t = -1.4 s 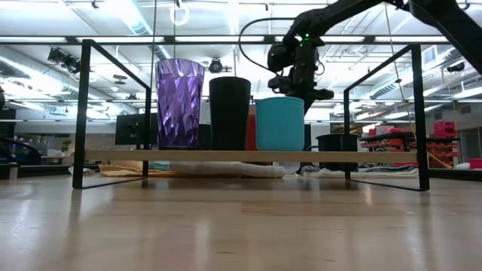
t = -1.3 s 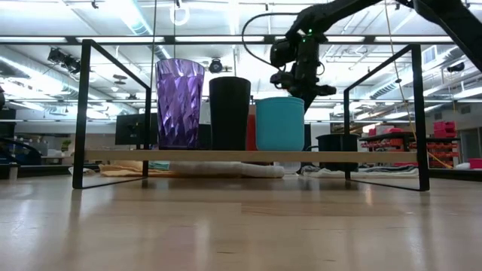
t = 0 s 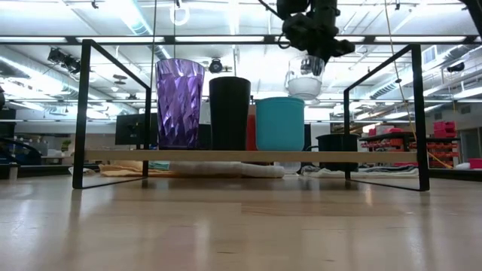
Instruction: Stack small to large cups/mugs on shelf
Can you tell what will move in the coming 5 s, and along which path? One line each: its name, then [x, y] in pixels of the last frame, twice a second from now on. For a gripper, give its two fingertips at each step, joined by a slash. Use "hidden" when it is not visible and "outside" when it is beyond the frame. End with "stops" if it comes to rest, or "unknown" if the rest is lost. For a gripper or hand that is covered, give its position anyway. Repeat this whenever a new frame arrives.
clear glass cup: [305, 78] [304, 75] [312, 85] [326, 100] [326, 100] [324, 100] [323, 100] [324, 113] [325, 122] [325, 124] [326, 126]
robot's right gripper: [317, 76]/[317, 76] [315, 72]/[315, 72] [323, 82]/[324, 82] [337, 93]/[337, 93] [336, 92]/[337, 92] [336, 91]/[337, 91] [336, 90]/[336, 90] [339, 103]/[340, 103] [336, 111]/[336, 111] stops

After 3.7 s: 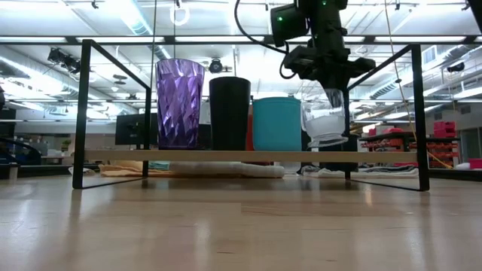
robot's right gripper: [336, 108]/[337, 108] [336, 112]/[336, 112] [335, 112]/[337, 112] [333, 112]/[338, 112] [335, 108]/[340, 108] [316, 65]/[321, 68] outside outside outside outside outside

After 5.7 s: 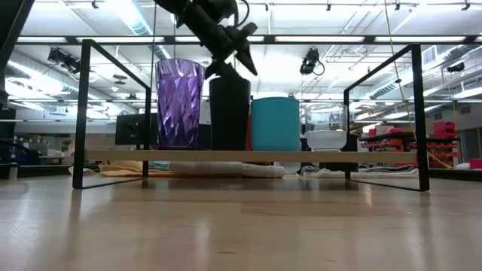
robot's left gripper: [247, 85]/[258, 75] [249, 88]/[259, 79] [262, 77]/[270, 67] [257, 52]/[264, 45] [240, 97]/[246, 94] [236, 101]/[247, 97] [245, 107]/[254, 103] [248, 113]/[257, 109] [248, 116]/[258, 112] [248, 117]/[257, 114] [249, 120]/[258, 117]

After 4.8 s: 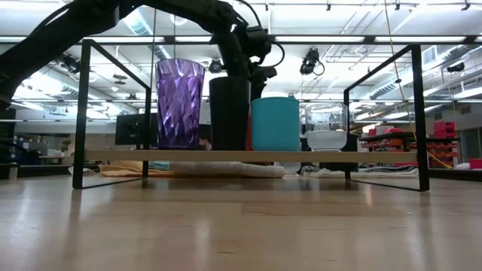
tall pink cup: [254, 135] [254, 135] [254, 135] [255, 132] [256, 119] [253, 115] [251, 104] [252, 92] [258, 51] [243, 15] [219, 0]
robot's left gripper: [249, 120]/[258, 117] [252, 119]/[255, 118] [253, 119]/[253, 118] [252, 118]/[252, 118] [255, 99]/[255, 99] [246, 101]/[246, 101] [244, 87]/[245, 87] [246, 77]/[247, 77] [252, 56]/[252, 56] outside outside

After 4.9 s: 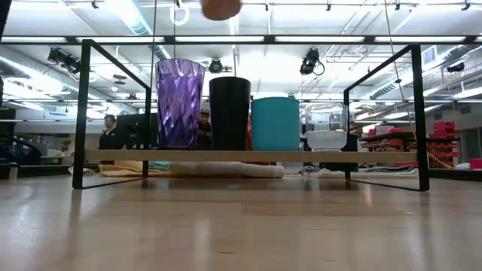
tall pink cup: [220, 0] [215, 0] [197, 6] [151, 30] [178, 50] [165, 61] [159, 72] [161, 83] [158, 94] [158, 97] [163, 98]
robot's left gripper: outside outside outside [138, 8]/[139, 8] [162, 33]/[163, 33] [148, 40]/[148, 40] [145, 50]/[145, 50] [146, 57]/[146, 57] [148, 61]/[148, 61] [142, 69]/[143, 69] [139, 69]/[150, 70]

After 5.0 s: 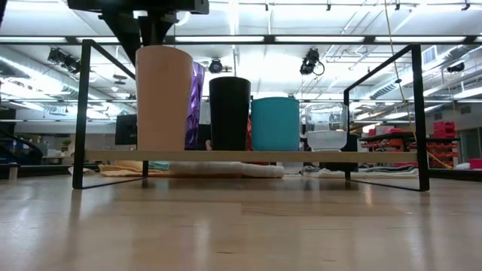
robot's left gripper: [139, 69]/[151, 70] [160, 39]/[178, 36] outside [240, 37]/[249, 33] [253, 82]/[258, 79] [251, 83]/[256, 81] [251, 98]/[253, 98] [245, 105]/[252, 104] [236, 108]/[249, 105] [239, 119]/[251, 116] [239, 129]/[251, 128]

